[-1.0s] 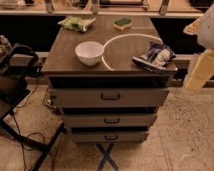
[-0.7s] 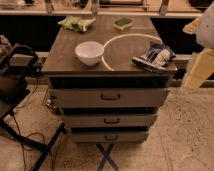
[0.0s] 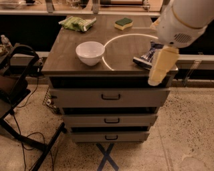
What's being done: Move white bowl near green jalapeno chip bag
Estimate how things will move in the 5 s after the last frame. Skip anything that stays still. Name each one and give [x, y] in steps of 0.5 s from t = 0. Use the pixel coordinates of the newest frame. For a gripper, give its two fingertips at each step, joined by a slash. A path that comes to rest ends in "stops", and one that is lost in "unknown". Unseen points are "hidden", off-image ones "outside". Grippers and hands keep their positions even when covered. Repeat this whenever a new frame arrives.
white bowl: [90, 53] [90, 53] [90, 53] [90, 53] [89, 53] [89, 53] [89, 53] [87, 54] [85, 55] [85, 29] [88, 16]
robot gripper with yellow fingers: [153, 83]/[151, 27] [124, 82]/[125, 29] [112, 81]/[112, 30] [100, 81]/[98, 31] [93, 80]/[91, 36] [90, 78]/[87, 41] [86, 75]/[84, 47] [86, 72]/[84, 54] [86, 68]/[85, 61] [90, 44]/[88, 37] [93, 31]/[91, 25]

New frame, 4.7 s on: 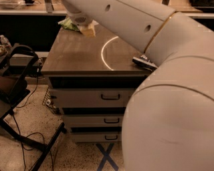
white bowl: [86, 21] [88, 14] [91, 8] [95, 5] [99, 5] [100, 5] [99, 10] [104, 15] [104, 18] [101, 20] [100, 21]
robot gripper with yellow fingers: [92, 36]/[90, 29] [93, 29]/[92, 22] [95, 22]/[94, 16] [97, 18]/[96, 12] [98, 16]/[99, 11] [99, 14]/[100, 10] [101, 22]/[101, 16] [105, 27]/[106, 21] [106, 30]/[106, 24] [104, 31]/[104, 25] [103, 32]/[103, 26]

